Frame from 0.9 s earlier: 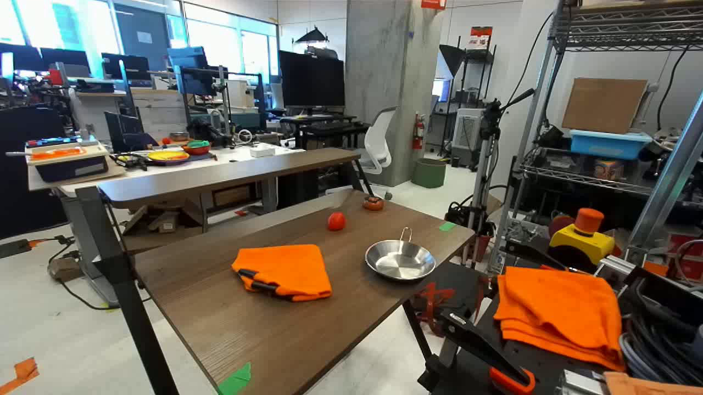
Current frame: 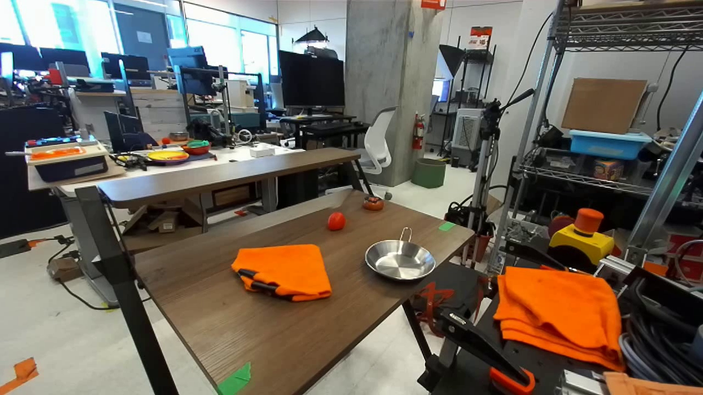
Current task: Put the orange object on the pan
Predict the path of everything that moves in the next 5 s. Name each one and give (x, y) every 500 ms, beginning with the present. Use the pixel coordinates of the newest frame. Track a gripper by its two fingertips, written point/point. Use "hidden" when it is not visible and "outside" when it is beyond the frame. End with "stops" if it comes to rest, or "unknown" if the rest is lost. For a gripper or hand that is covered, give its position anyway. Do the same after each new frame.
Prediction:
orange ball-shaped fruit: (336, 222) (336, 222) (336, 222) (336, 222) (336, 222) (336, 222) (336, 222) (340, 222) (342, 212) (339, 197) (359, 221)
gripper: outside outside (450, 43)/(409, 32) (385, 99)/(347, 88) (368, 159)/(332, 156) (363, 193)/(327, 194) (362, 201)/(328, 205) (361, 215)/(334, 220) (353, 217)/(336, 220) (350, 193)/(332, 197) (361, 213)/(344, 221)

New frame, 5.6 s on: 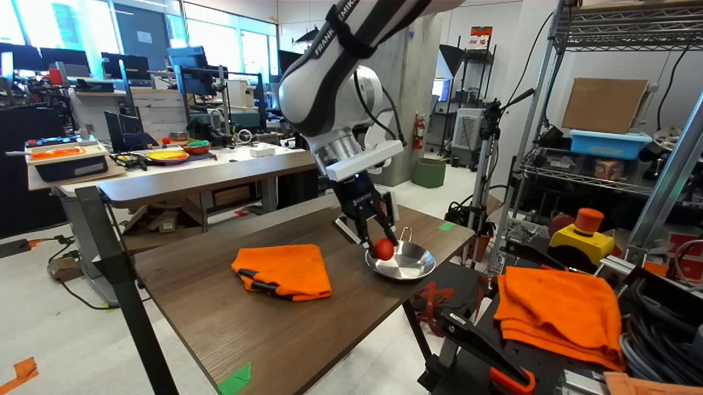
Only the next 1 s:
orange ball-shaped fruit: (383, 249) (401, 263) (404, 265)
gripper: (394, 245)/(377, 256) (412, 260)/(396, 271) (435, 249)/(404, 268)

